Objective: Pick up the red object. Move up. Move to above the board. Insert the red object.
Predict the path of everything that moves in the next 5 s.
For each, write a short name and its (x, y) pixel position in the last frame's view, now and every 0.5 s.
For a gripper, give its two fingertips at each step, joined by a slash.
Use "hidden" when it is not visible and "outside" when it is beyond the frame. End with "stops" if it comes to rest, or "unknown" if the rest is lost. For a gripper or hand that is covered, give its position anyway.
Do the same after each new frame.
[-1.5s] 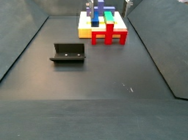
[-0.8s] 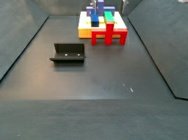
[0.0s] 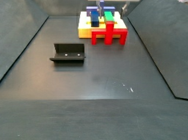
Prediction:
red three-legged block: (109, 33) (109, 33) (109, 33) (110, 33) (112, 34) (113, 33) (115, 34) (115, 22) (119, 4) hidden hidden
gripper: (101, 17)/(120, 18) (101, 23)/(120, 23) (102, 27)/(121, 26) (106, 26)/(117, 26) (107, 26)/(116, 26) (108, 26)/(117, 26) (110, 26)/(119, 26) (111, 15)/(120, 15) outside outside outside

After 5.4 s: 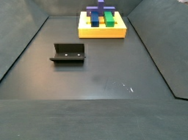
red three-legged block: hidden (100, 0) (101, 4) (102, 6) (102, 6) (102, 6) (102, 6) (102, 6) (103, 7) (102, 9) (103, 11)
gripper: outside outside outside outside outside outside outside outside outside (98, 1)/(106, 1) (98, 3)/(106, 3)

